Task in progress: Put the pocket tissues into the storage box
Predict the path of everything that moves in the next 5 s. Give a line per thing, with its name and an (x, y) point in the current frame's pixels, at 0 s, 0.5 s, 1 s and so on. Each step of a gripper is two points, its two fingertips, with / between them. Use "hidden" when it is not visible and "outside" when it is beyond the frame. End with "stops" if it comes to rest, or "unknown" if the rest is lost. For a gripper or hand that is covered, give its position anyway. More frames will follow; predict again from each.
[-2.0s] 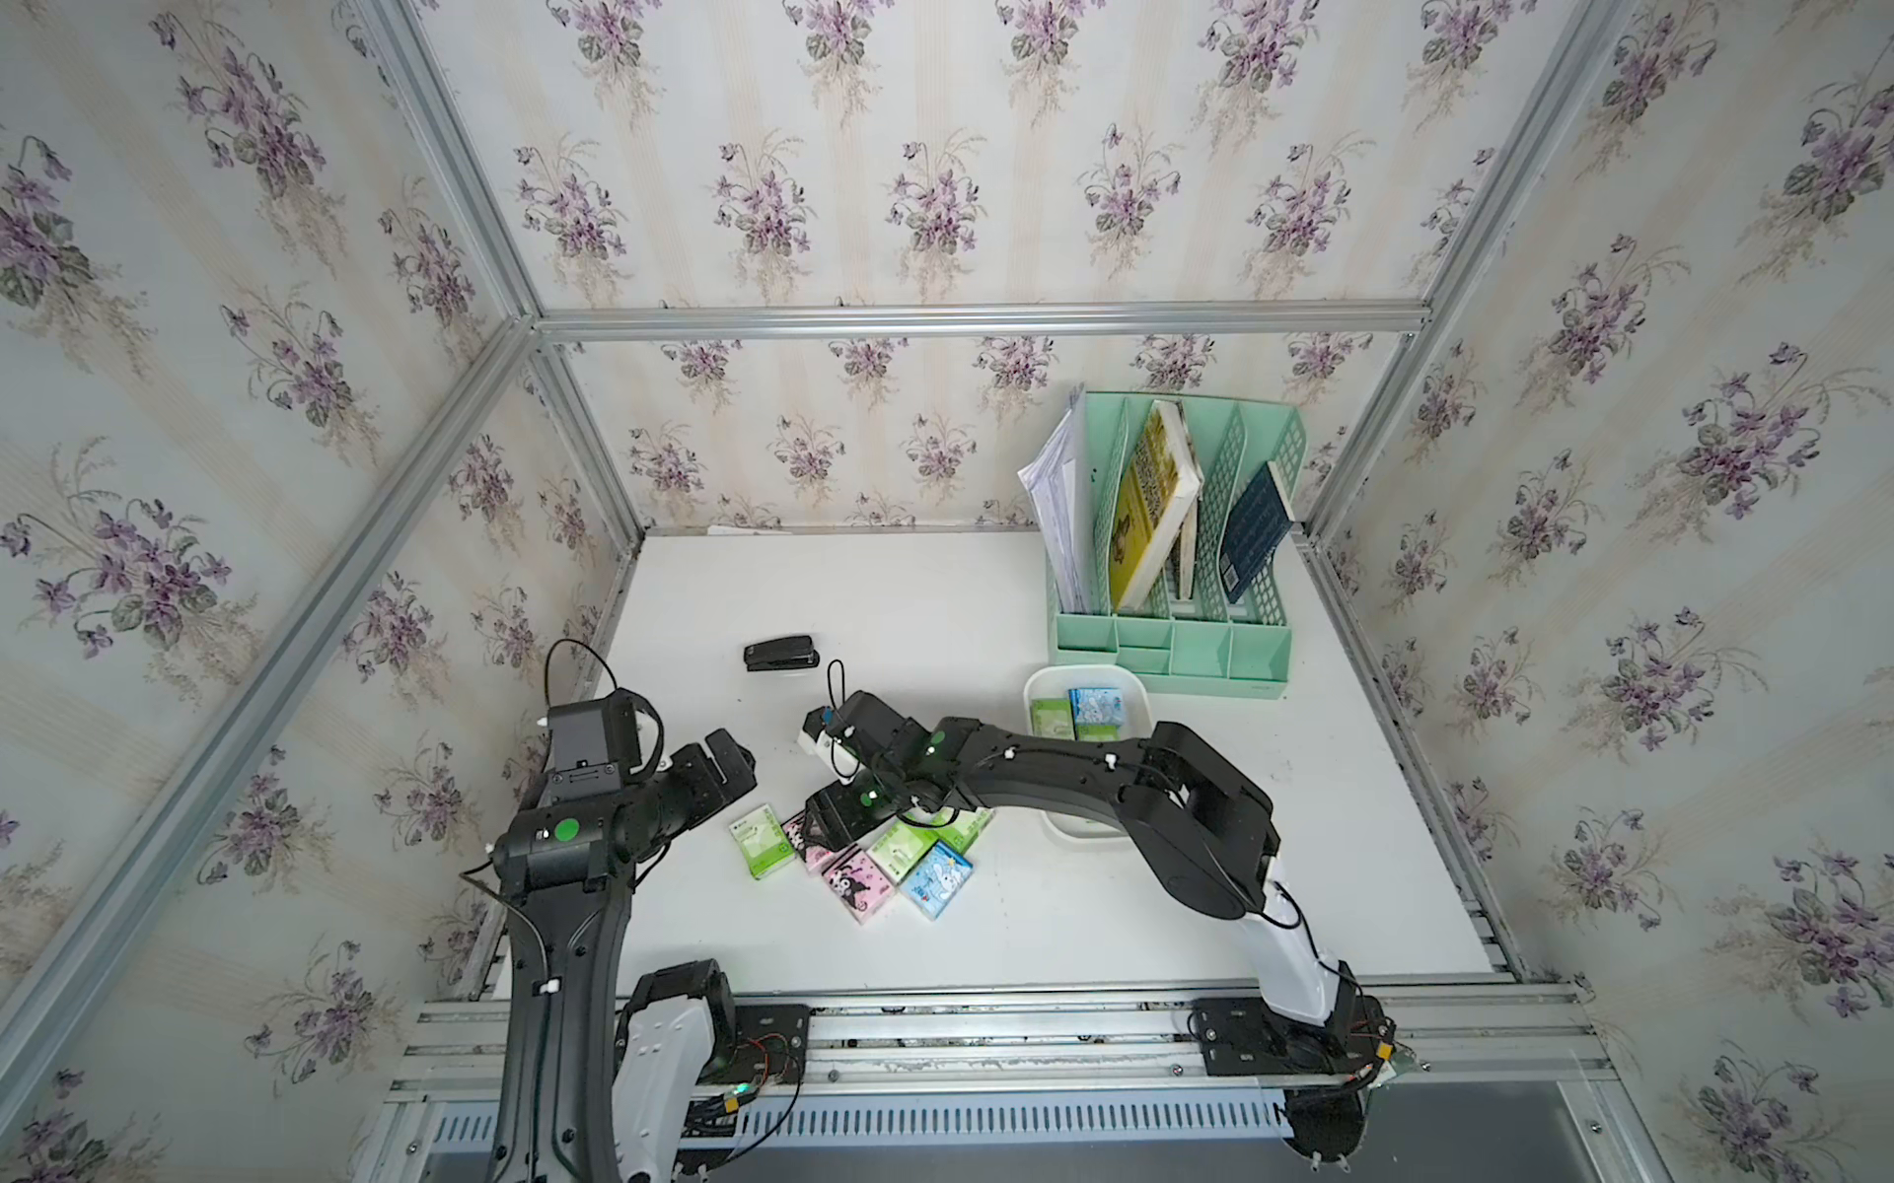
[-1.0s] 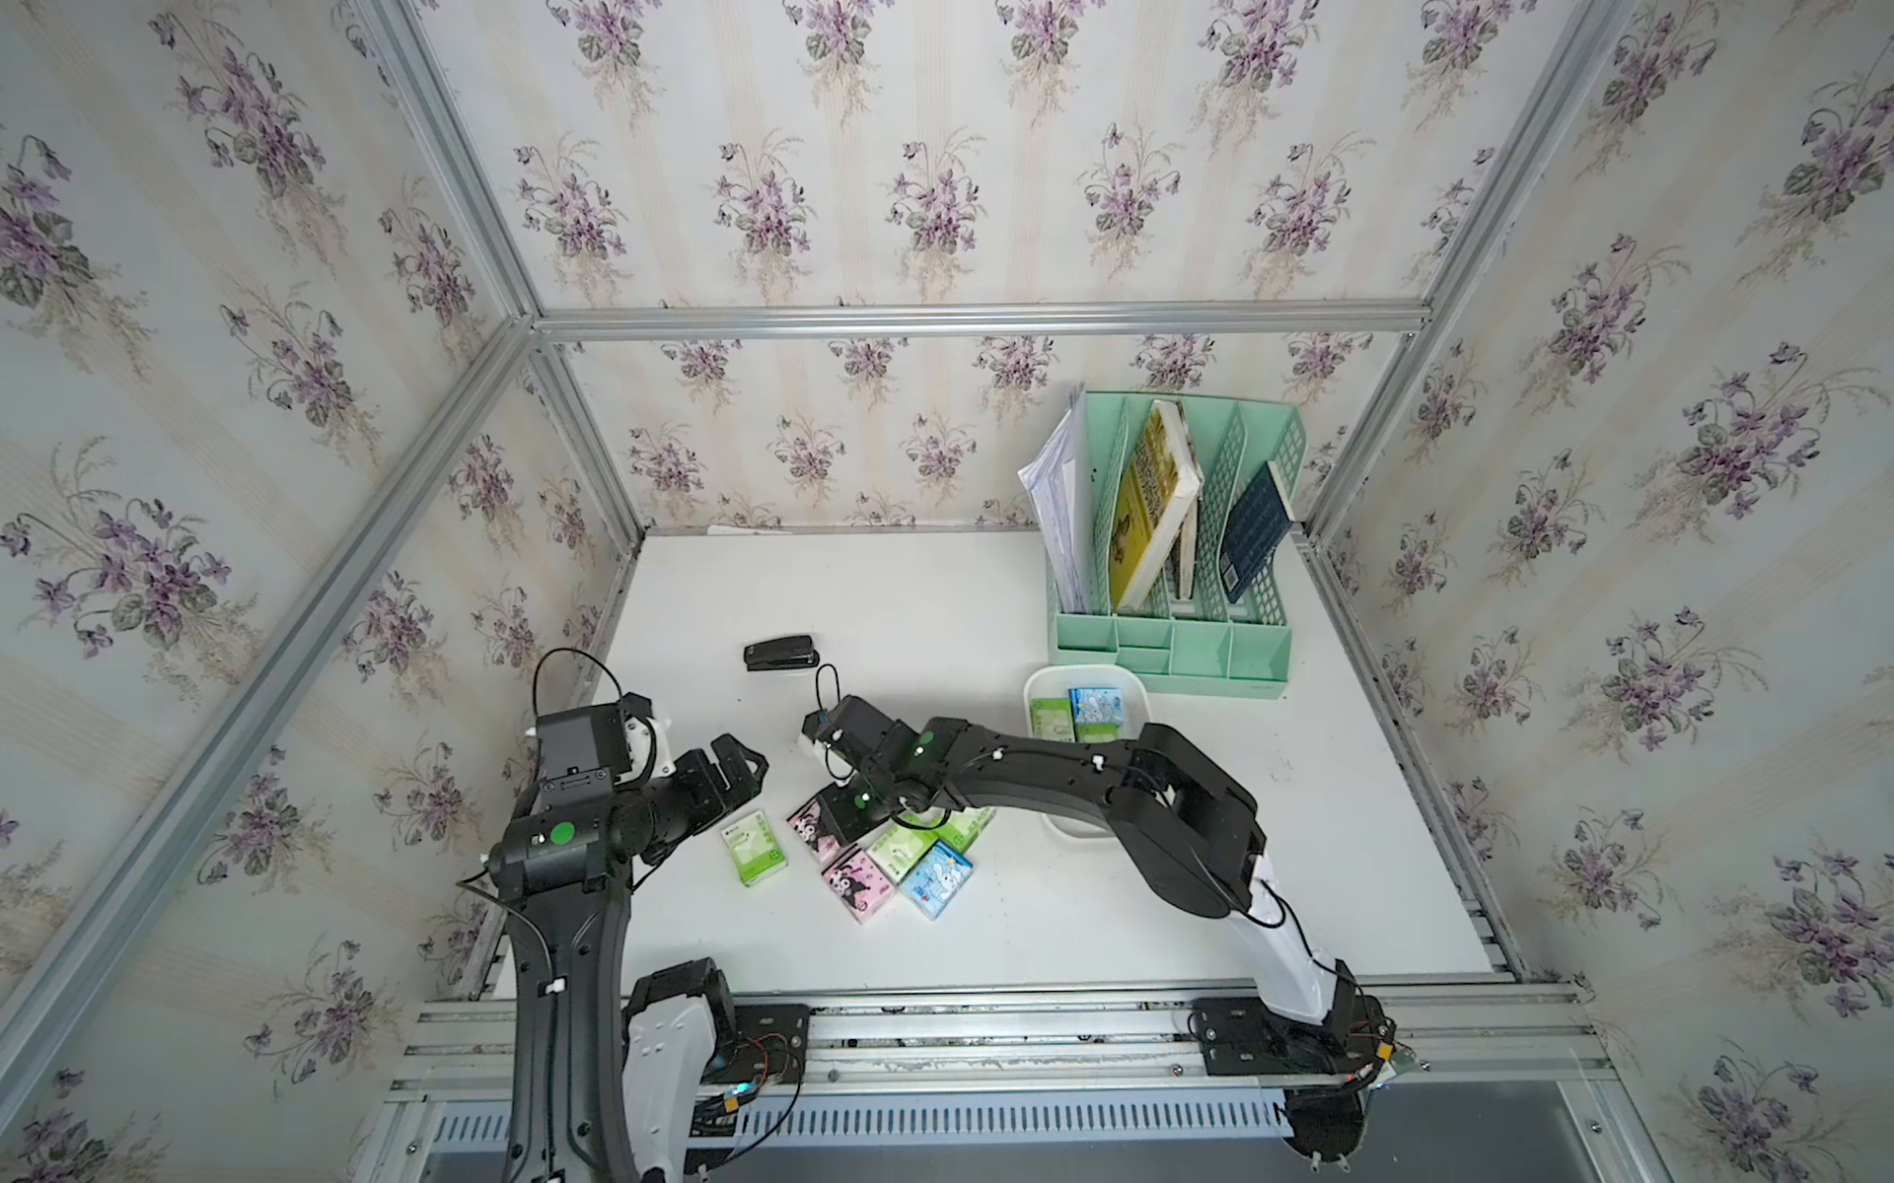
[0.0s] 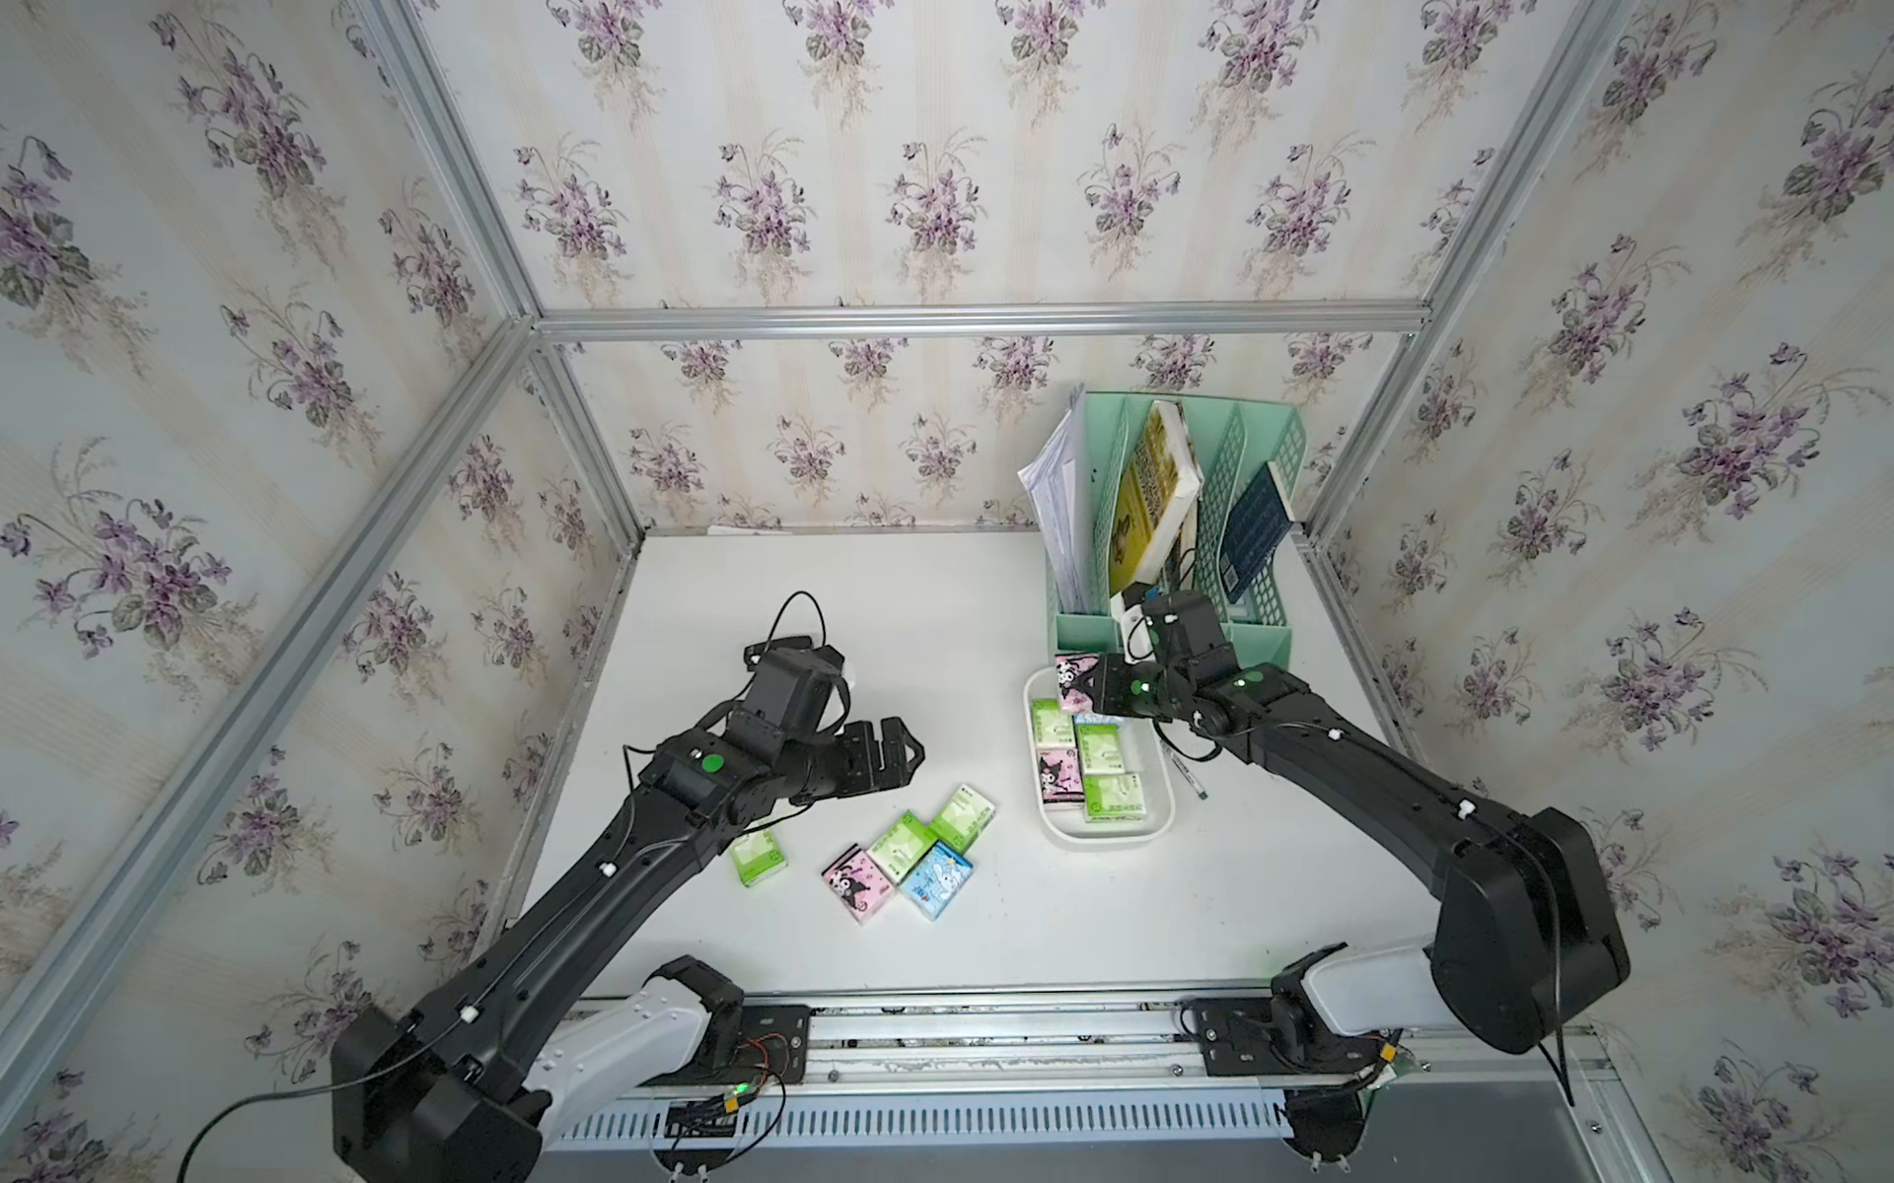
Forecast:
pink tissue pack: (1080, 686) (1065, 701) (1056, 704) (1042, 707) stops
robot's left gripper: (852, 768)/(922, 753) (860, 763)/(930, 749) (859, 765)/(930, 752) (858, 767)/(929, 754) (858, 768)/(929, 754) (844, 763)/(916, 750) (762, 779)/(832, 748) (735, 799)/(803, 759) stops
robot's right gripper: (1080, 682)/(1087, 683) (1068, 702)/(1075, 702) (1057, 702)/(1064, 703) (1044, 707)/(1051, 707) (1029, 704)/(1051, 708) (1027, 684)/(1060, 688) (941, 768)/(975, 751) (892, 808)/(927, 788) (888, 831)/(917, 812) (889, 835)/(898, 828) (896, 823)/(901, 820)

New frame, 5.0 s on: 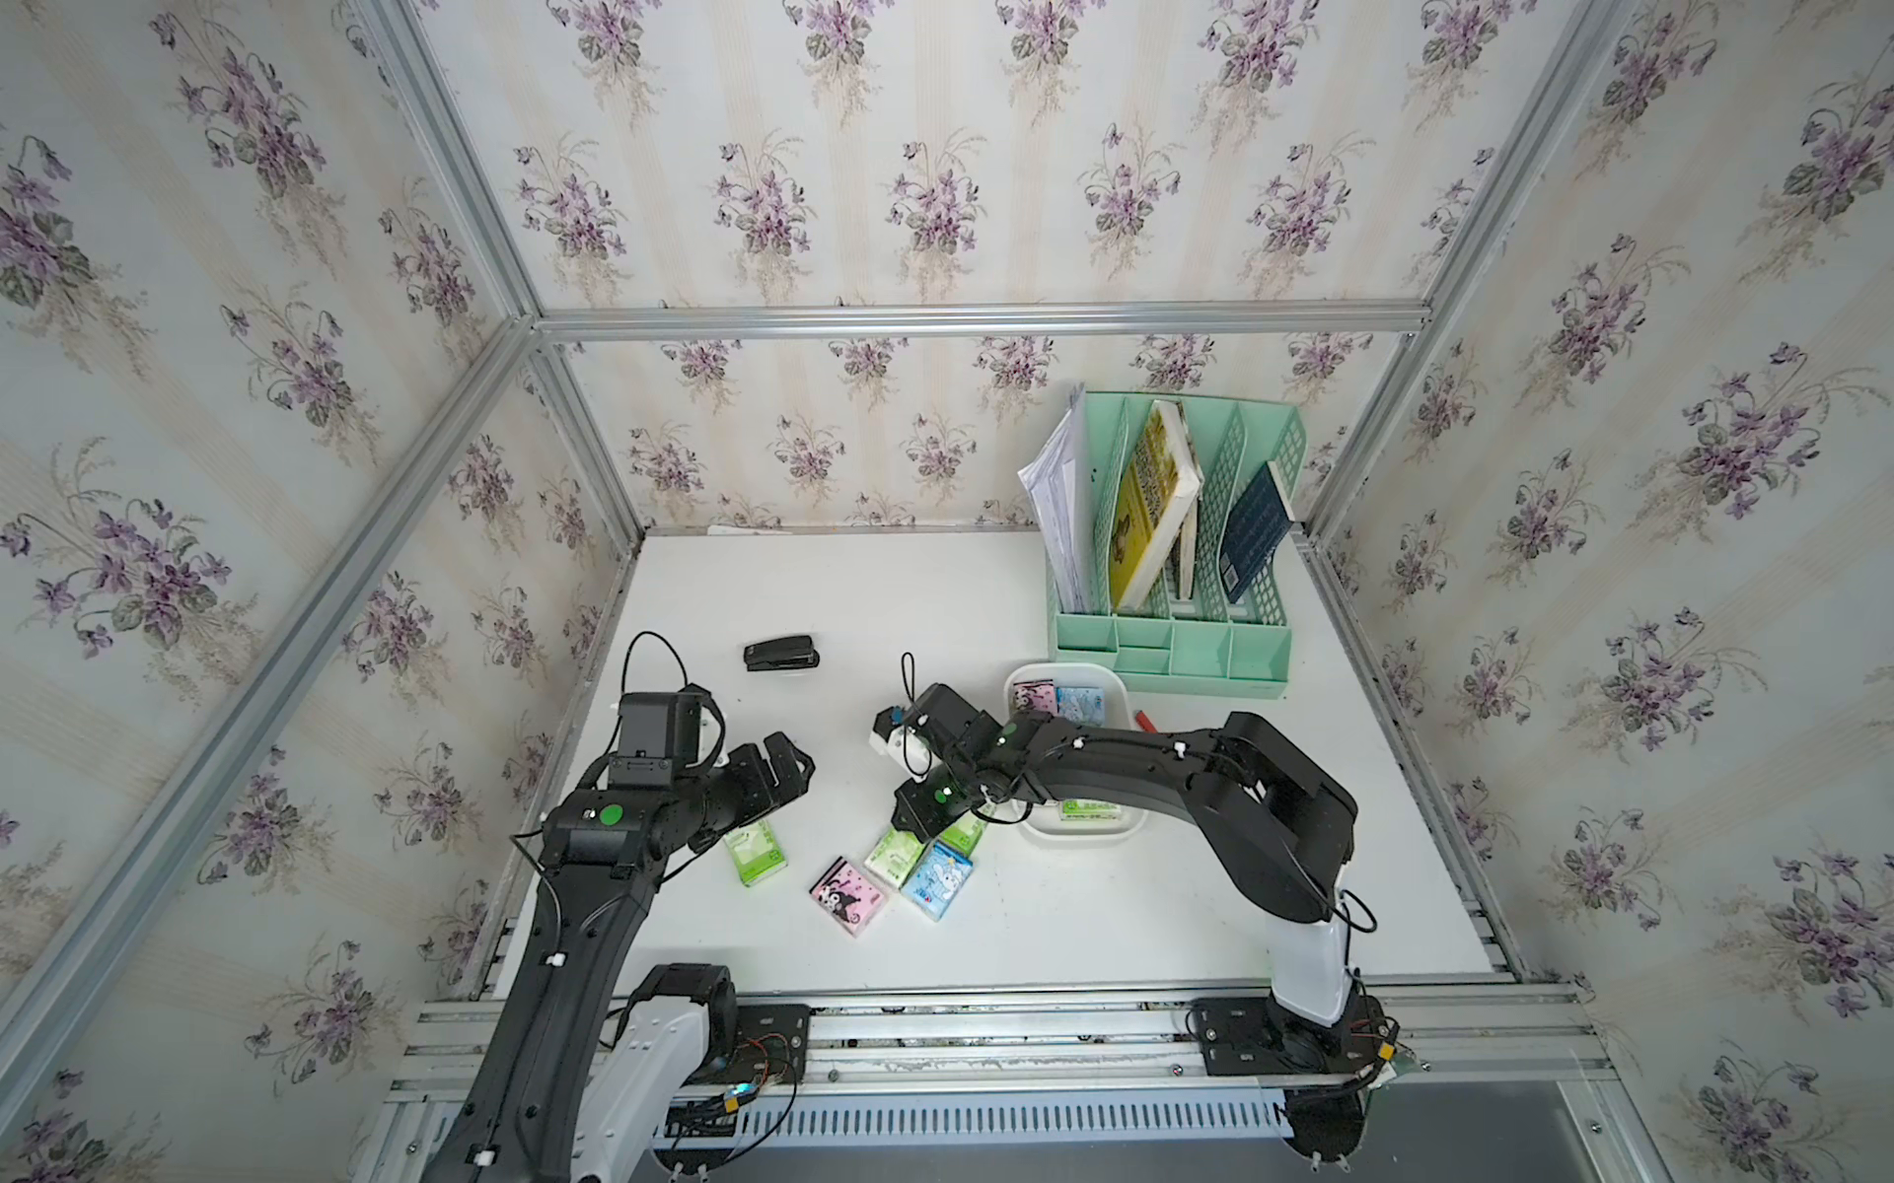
green tissue pack: (897, 849) (944, 769) (1089, 686) stops
robot's left gripper: (745, 802)/(811, 764) (756, 795)/(821, 759) (802, 779)/(870, 755) (807, 775)/(876, 751) (807, 778)/(876, 754) (810, 776)/(878, 752) (809, 776)/(877, 752) (796, 775)/(866, 751) (743, 794)/(813, 757) (743, 812)/(810, 771) (745, 813)/(811, 773)
robot's right gripper: (896, 823)/(901, 820) (954, 738)/(957, 736) (1108, 663)/(1111, 664) (1113, 665)/(1116, 665) (1100, 665)/(1103, 666) (1090, 670)/(1093, 671) (1073, 667)/(1099, 675) (1068, 646)/(1103, 652) (946, 766)/(979, 745) (945, 790)/(979, 765) (946, 807)/(980, 782)

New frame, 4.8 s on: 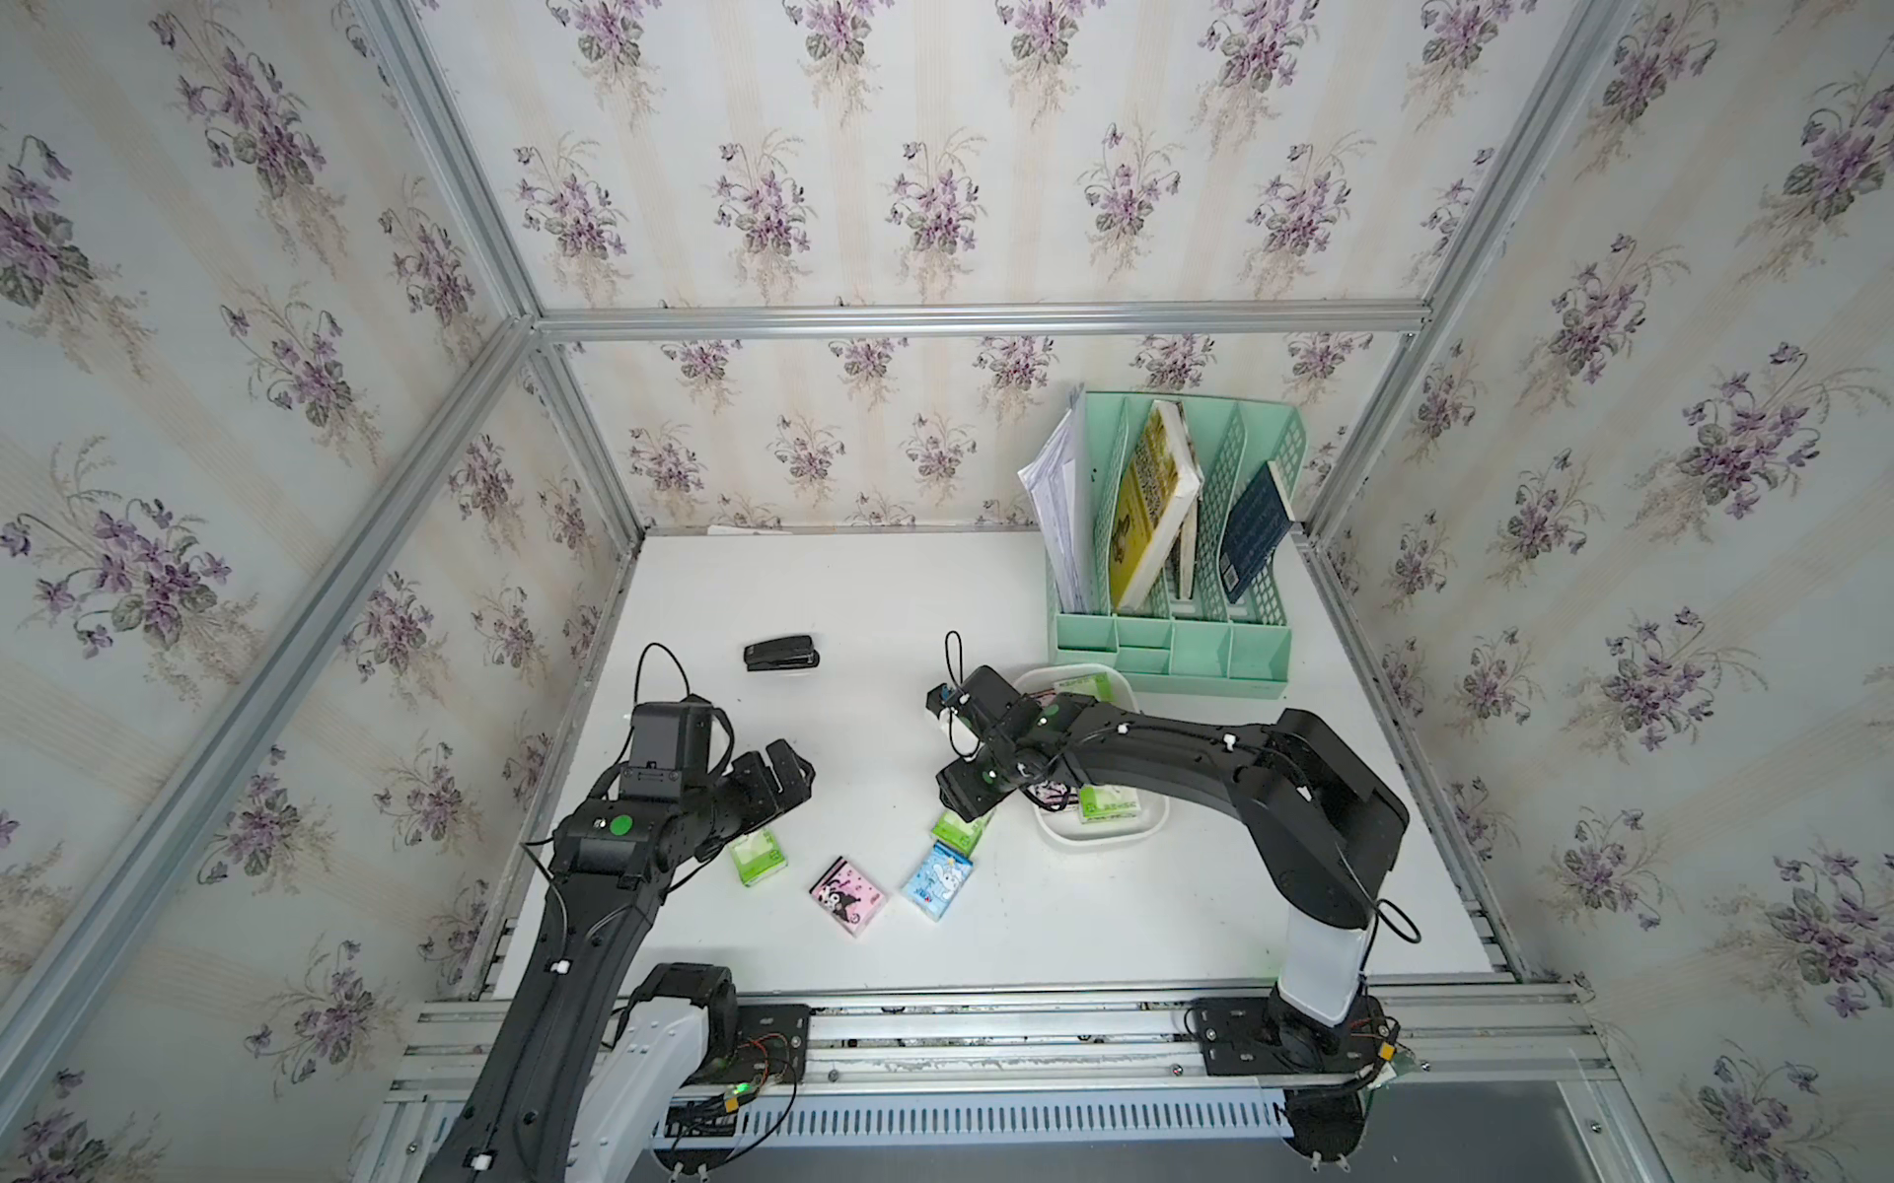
green tissue pack: (965, 819) (962, 831) (953, 834) (1043, 770) (1112, 723) (1100, 731) stops
robot's left gripper: (745, 811)/(811, 771) (745, 813)/(811, 773) (744, 811)/(811, 772) (773, 797)/(837, 763) (824, 783)/(892, 769) stops
robot's right gripper: (945, 800)/(979, 774) (947, 819)/(979, 795) (951, 811)/(955, 808) (1040, 697)/(1045, 697) (1137, 706)/(1143, 707) (1123, 706)/(1128, 707) (1105, 713)/(1111, 714) (1094, 698)/(1126, 704) (1102, 758)/(1114, 757) (1098, 752)/(1105, 752) (1089, 731)/(1109, 729)

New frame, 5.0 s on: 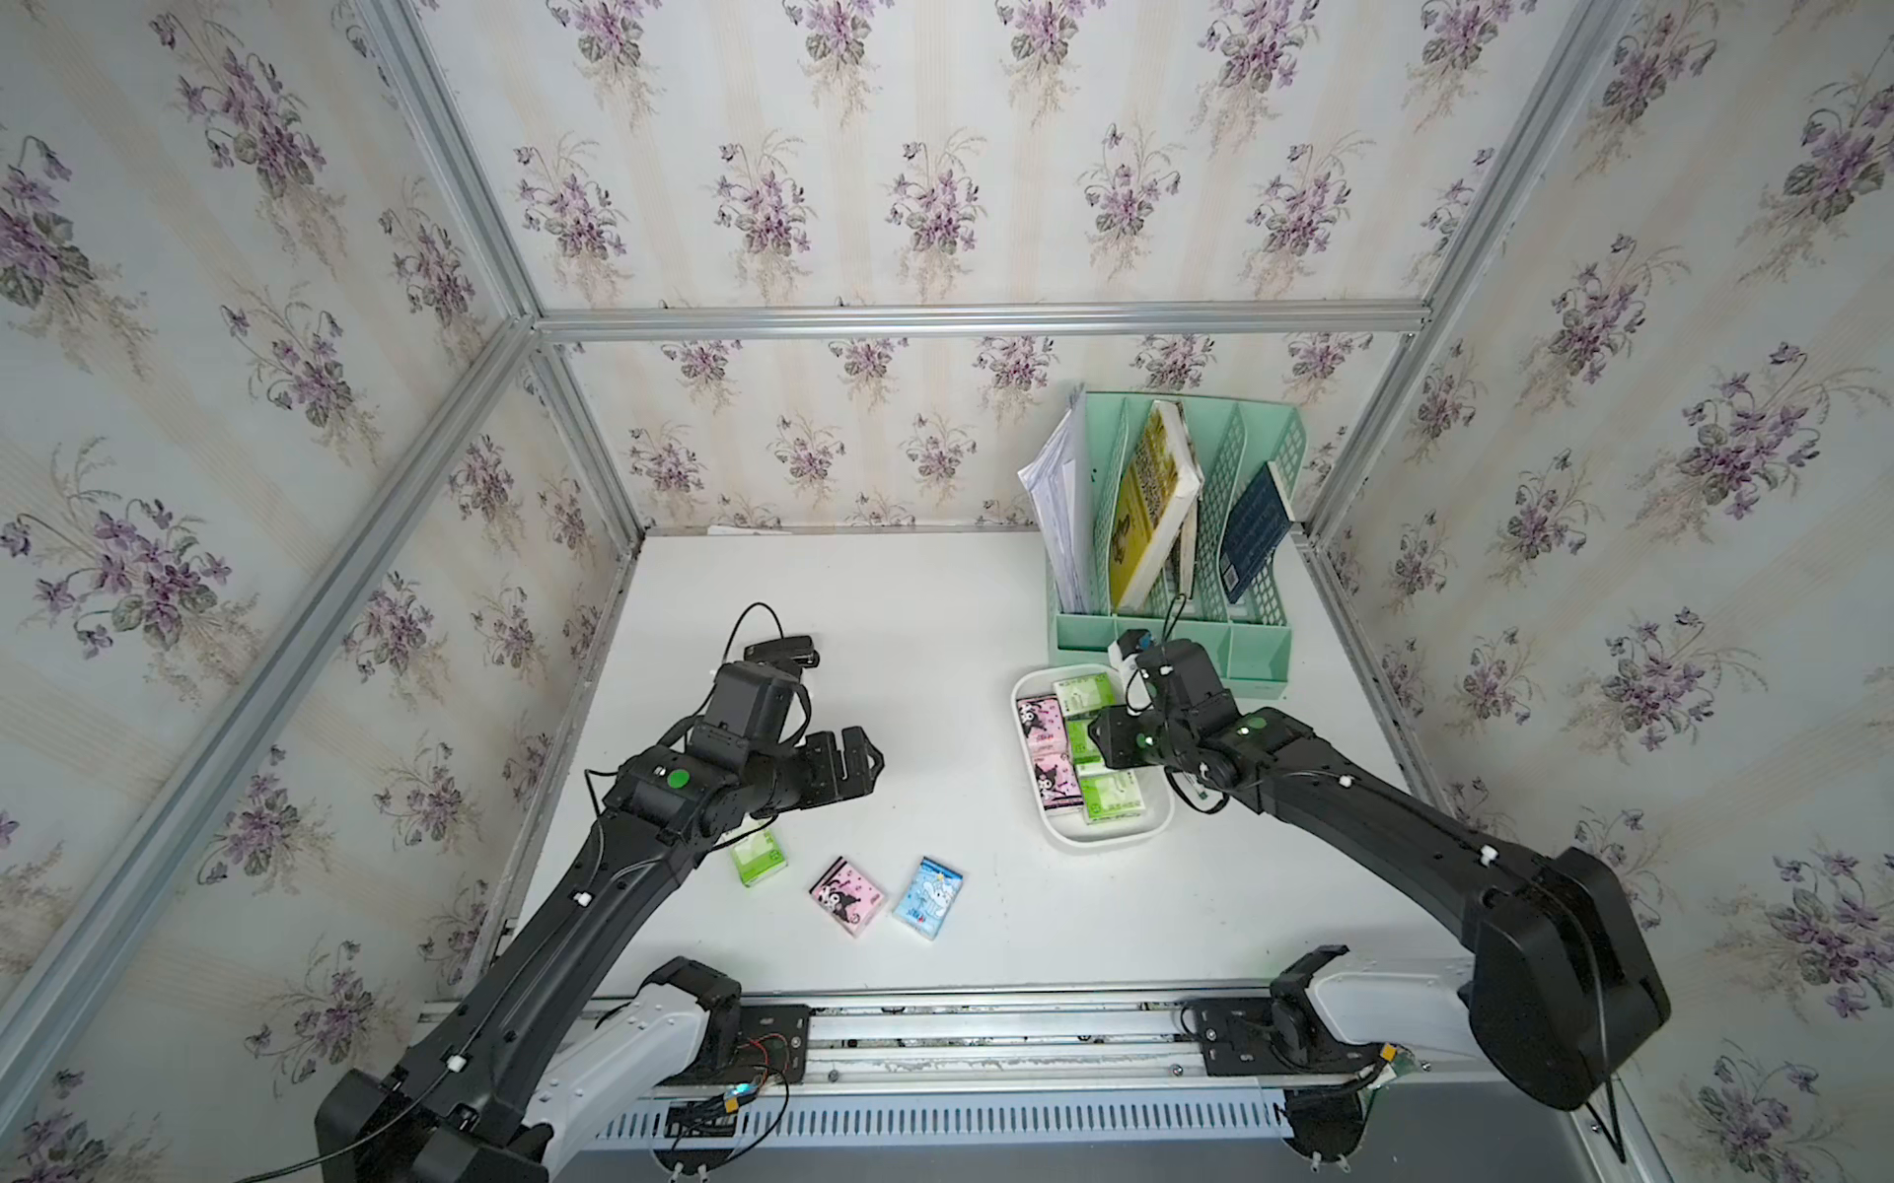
blue tissue pack: (926, 896) (926, 896) (933, 874) (942, 847) (950, 819) (1119, 751) (1116, 781) (1107, 769) (1104, 769) (1107, 769) hidden
robot's left gripper: (811, 778)/(881, 761) (801, 773)/(873, 753) (775, 781)/(847, 755) (767, 785)/(840, 758) (769, 781)/(842, 753) (851, 774)/(921, 757) (921, 762)/(992, 755) (923, 762)/(994, 756) (924, 764)/(996, 757) (920, 762)/(992, 755) (776, 779)/(844, 743)
robot's right gripper: (1089, 731)/(1109, 729) (994, 849)/(1021, 823) (943, 884)/(967, 854) (936, 887)/(944, 876) (969, 802)/(971, 800) (1142, 744)/(1145, 745) (1140, 771)/(1143, 771) (1134, 753)/(1135, 754) (1131, 754)/(1134, 755) (1125, 708)/(1159, 718) (993, 767)/(1029, 752)

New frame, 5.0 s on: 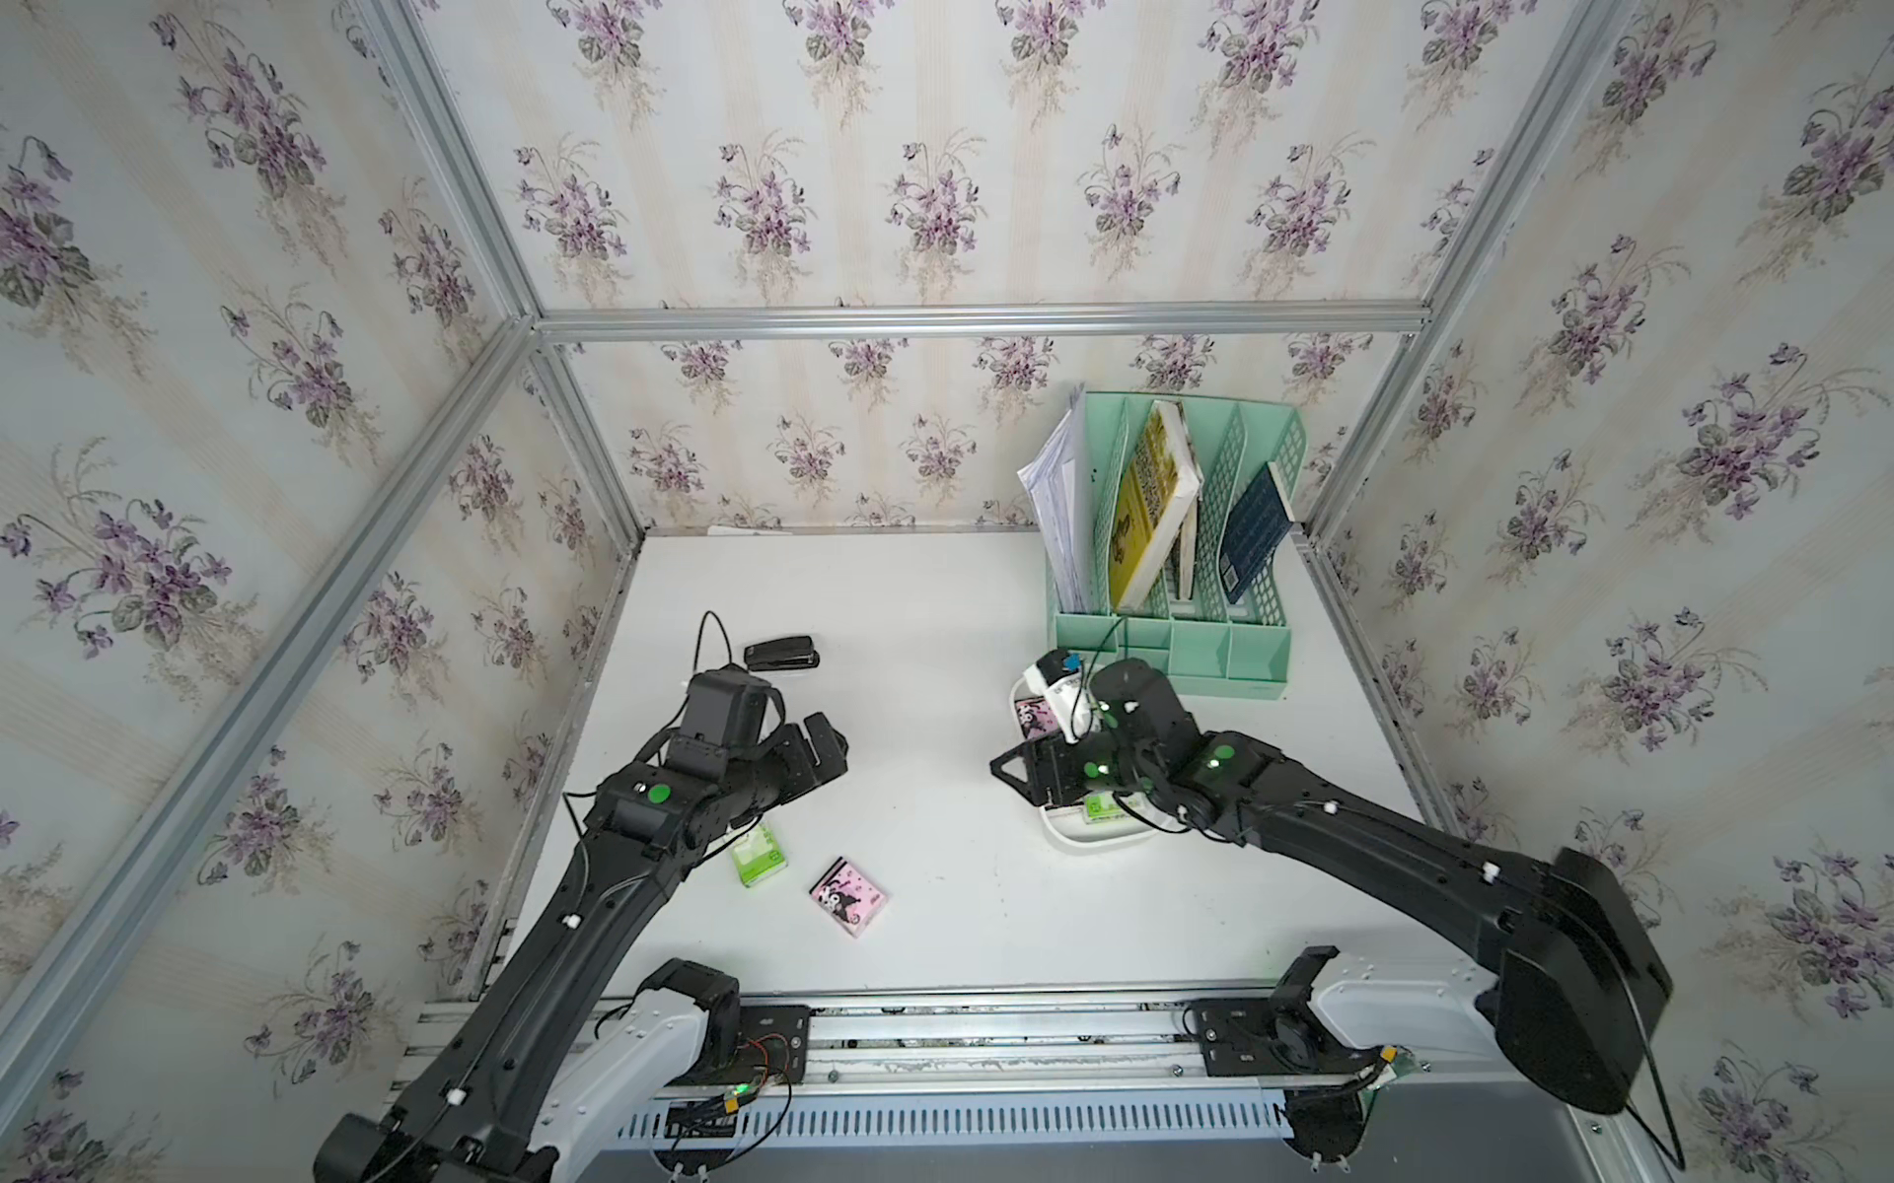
pink tissue pack: (849, 893) (849, 893) (846, 897) (859, 879) (921, 821) (1068, 728) (1067, 763) (1057, 769) stops
robot's left gripper: (776, 779)/(844, 743) (721, 816)/(785, 766) (715, 822)/(777, 770) (719, 826)/(780, 775) (766, 831)/(823, 786) (814, 805)/(879, 774) stops
robot's right gripper: (992, 767)/(1028, 752) (873, 849)/(903, 820) (851, 890)/(876, 861) (847, 887)/(848, 886) (923, 803)/(927, 801) (1083, 721)/(1086, 721) (1086, 757)/(1088, 757) (1067, 762)/(1069, 762) (1044, 736)/(1076, 736) (1087, 806)/(1092, 805) (1068, 808)/(1072, 807)

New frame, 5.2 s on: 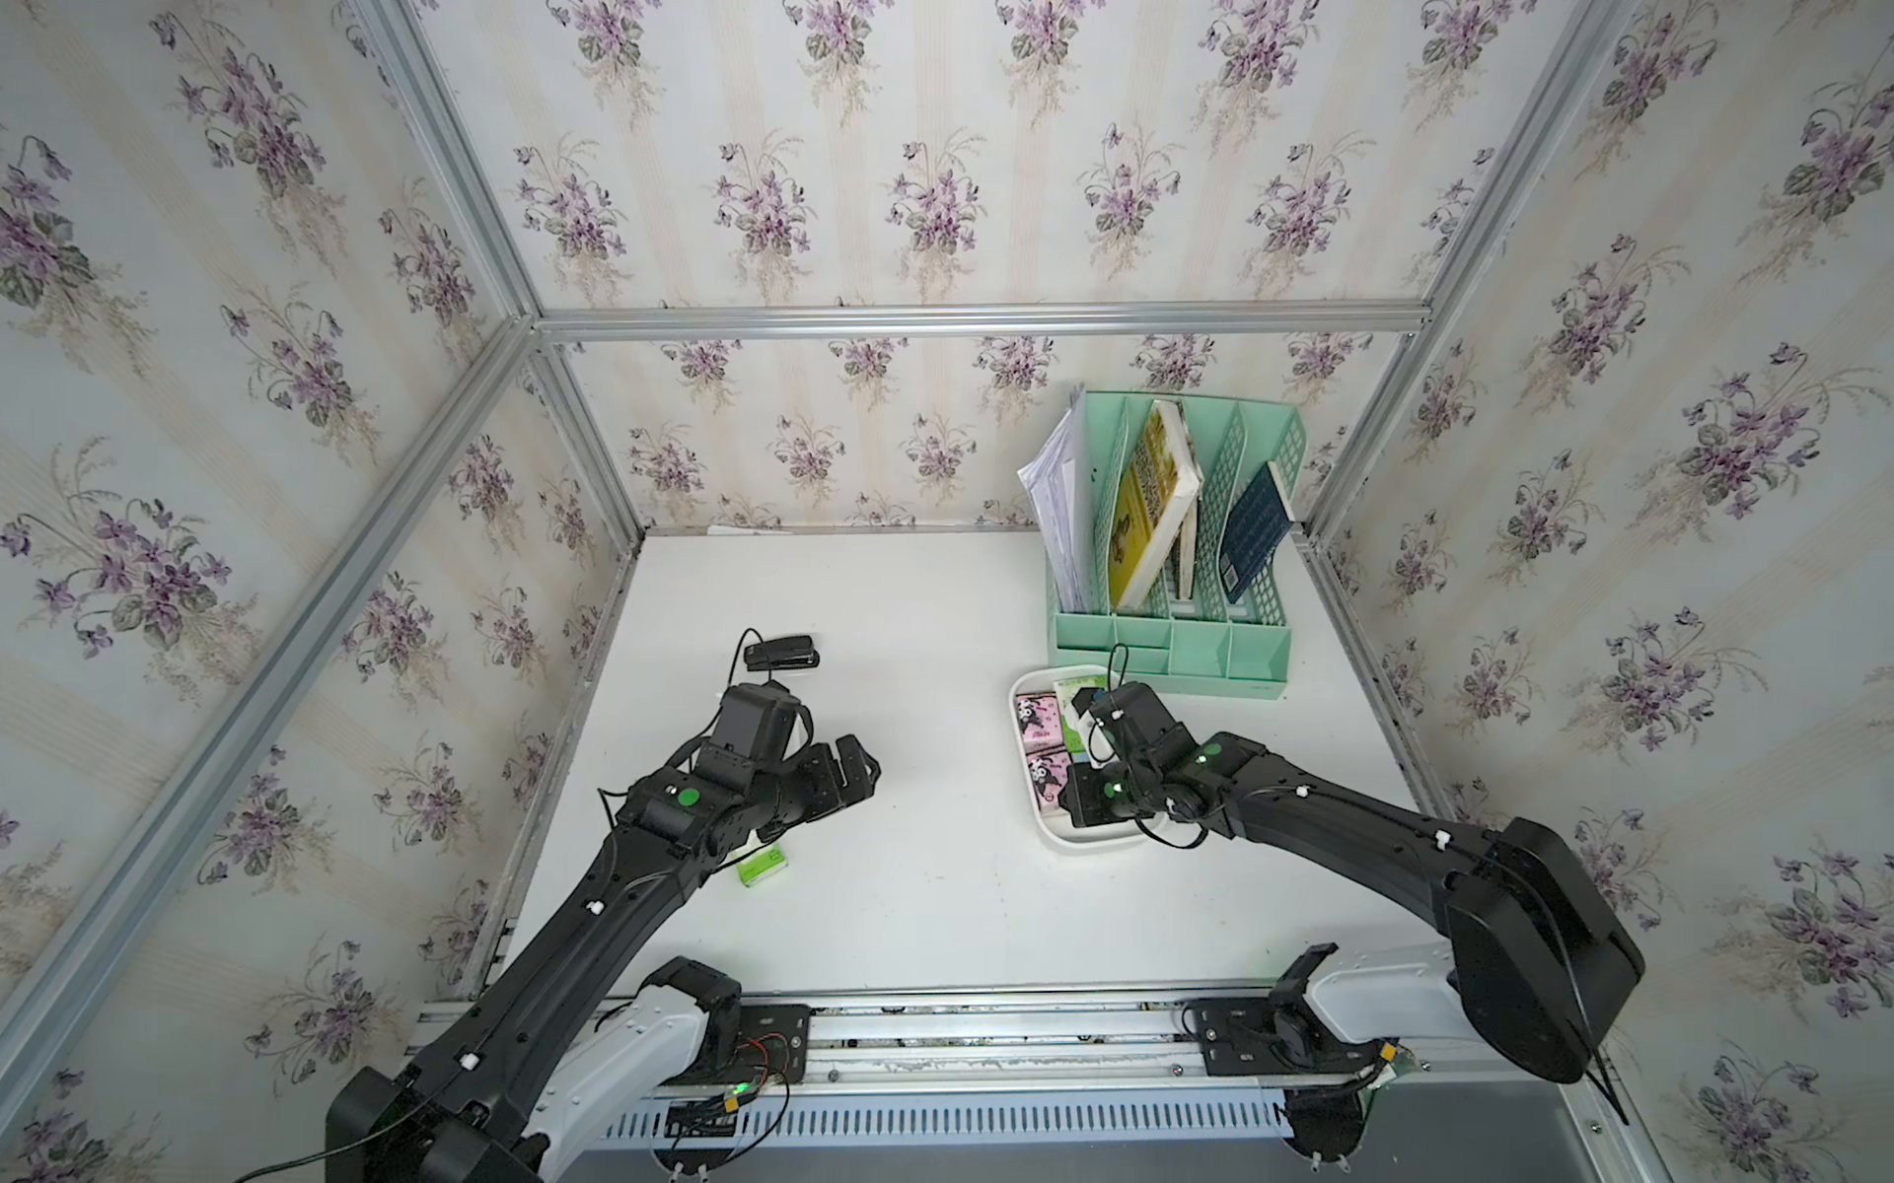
green tissue pack: (755, 852) (755, 852) (755, 852) (755, 852) (751, 852) (790, 833) (900, 787) (1044, 750) (1096, 757) (1091, 765) (1086, 771)
robot's left gripper: (811, 799)/(878, 770) (809, 798)/(876, 768) (712, 794)/(776, 744) (647, 806)/(705, 742) (649, 814)/(705, 751) (655, 817)/(711, 755) (693, 809)/(746, 754) (774, 798)/(837, 762) (795, 786)/(861, 755) stops
robot's right gripper: (1061, 800)/(1065, 800) (1052, 788)/(1058, 787) (890, 809)/(921, 789) (758, 845)/(792, 820) (751, 858)/(784, 834) (759, 851)/(760, 851) (901, 791)/(906, 788) (1067, 739)/(1073, 736) (1114, 759)/(1119, 755) (1089, 758)/(1124, 738) (1083, 768)/(1124, 749)

